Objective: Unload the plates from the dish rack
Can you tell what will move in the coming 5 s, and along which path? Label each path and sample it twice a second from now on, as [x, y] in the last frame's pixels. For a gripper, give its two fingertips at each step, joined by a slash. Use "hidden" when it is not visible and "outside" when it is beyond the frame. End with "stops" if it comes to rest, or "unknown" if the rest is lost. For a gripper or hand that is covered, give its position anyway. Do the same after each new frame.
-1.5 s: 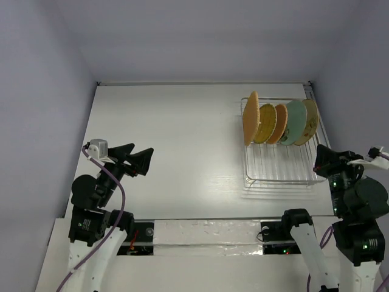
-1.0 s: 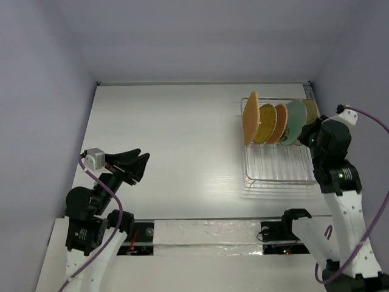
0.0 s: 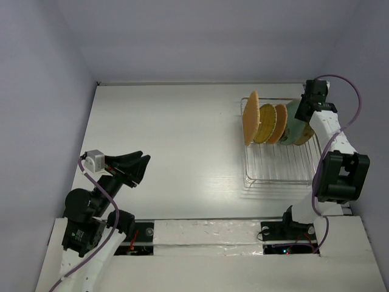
green flower plate: [293, 122] [300, 107] [307, 92] [250, 73] [159, 112] [150, 123] [152, 129] stops
left gripper: [142, 152]/[150, 156] [142, 152]/[150, 156] [142, 152]/[151, 156] [141, 150]/[151, 155] [137, 149]/[148, 152] [136, 148]/[147, 152] [136, 148]/[147, 151] [136, 149]/[146, 152] [137, 150]/[142, 152] stops
right gripper: [296, 117]/[301, 118] [305, 104]/[309, 105] [313, 92]/[317, 93] [262, 74]/[266, 81] [170, 109]/[173, 112] [159, 120]/[163, 123] [157, 126]/[169, 131] [189, 119]/[200, 121] [296, 101]/[305, 105] [297, 116]/[307, 120] [297, 113]/[305, 118]

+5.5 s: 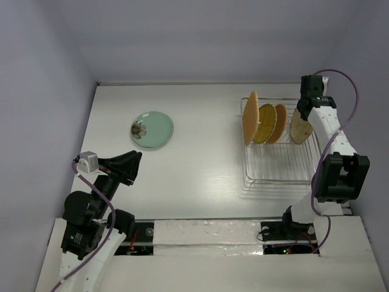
beige bird plate: [303, 121] [315, 105] [294, 75] [221, 96] [156, 123] [151, 127] stops
square orange woven plate: [251, 119] [251, 119] [251, 119] [251, 119] [251, 119] [251, 119] [251, 119] [251, 119] [251, 119] [251, 119] [261, 109]
right gripper: [299, 113]/[303, 116] [317, 103]/[320, 106] [309, 86]/[309, 93] [238, 101]/[240, 106] [172, 120]/[175, 123] [165, 124]/[168, 127] [163, 129]/[174, 131] [202, 118]/[210, 119] [233, 117]/[244, 119] [249, 118]/[254, 119] [259, 107]/[264, 109]

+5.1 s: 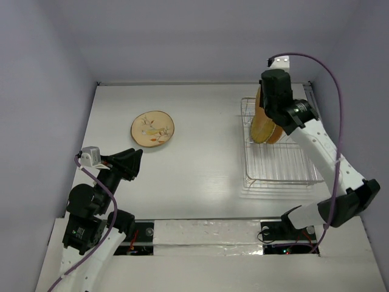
square orange woven plate: [262, 108] [227, 118] [192, 163] [194, 167] stops
round yellow-green bamboo plate: [264, 123] [264, 123] [264, 123] [264, 123] [264, 123] [264, 123] [265, 122] [265, 115] [219, 134] [199, 158] [200, 163]
right gripper: [261, 105]/[265, 108] [240, 114]/[243, 121] [208, 155]/[212, 159] [219, 155]/[223, 158] [251, 128]/[255, 120] [264, 124]/[271, 127] [267, 124]/[271, 126] [269, 120]/[273, 123] [229, 131]/[233, 136] [208, 151]/[214, 155] [207, 152]/[218, 155]

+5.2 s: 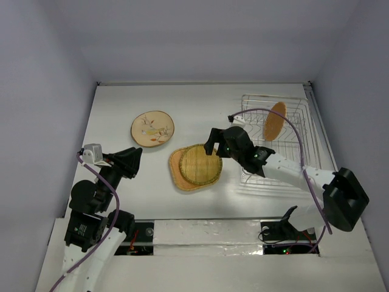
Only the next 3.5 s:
round orange woven plate: [275, 122] [275, 122] [275, 121] [280, 117] [242, 122] [209, 144] [200, 159] [200, 163]
left gripper: [136, 148]/[142, 149] [134, 148]/[142, 149] [134, 149]/[141, 150] [134, 149]/[142, 150] [134, 149]/[143, 150] [132, 148]/[147, 149] [129, 147]/[150, 149] [127, 147]/[148, 149]
right gripper: [206, 153]/[219, 155] [241, 139]/[248, 141] [270, 122]/[278, 126] [277, 122]/[280, 124] [248, 125]/[252, 130] [218, 144]/[222, 148] [205, 159]/[216, 161] [209, 155]/[225, 157]

